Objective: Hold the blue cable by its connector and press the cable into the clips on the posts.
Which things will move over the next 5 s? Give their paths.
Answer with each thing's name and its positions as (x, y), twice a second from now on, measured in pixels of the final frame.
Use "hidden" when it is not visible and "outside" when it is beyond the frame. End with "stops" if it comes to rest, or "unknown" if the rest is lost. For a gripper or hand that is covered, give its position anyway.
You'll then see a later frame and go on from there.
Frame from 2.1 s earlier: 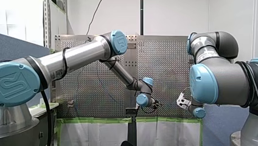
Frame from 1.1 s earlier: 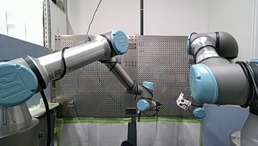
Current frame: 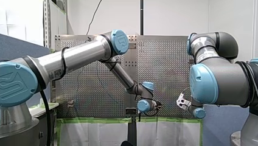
robot's left gripper: (159, 105) (158, 106) (160, 105) (157, 96) (152, 91) (148, 88) (143, 84) (137, 80) (132, 78) (126, 77) (121, 74)
robot's right gripper: (181, 101) (181, 101) (181, 101) (181, 101) (180, 102) (179, 102) (179, 102) (179, 102) (179, 100) (179, 95) (179, 87)

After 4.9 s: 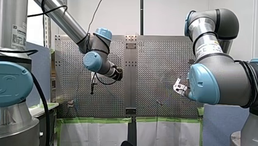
blue cable: (106, 87) (110, 84) (114, 81) (119, 79) stops
robot's left gripper: (121, 75) (119, 66) (116, 73) (117, 79) stops
robot's right gripper: (179, 89) (178, 80) (178, 75) (182, 67) (184, 57) stops

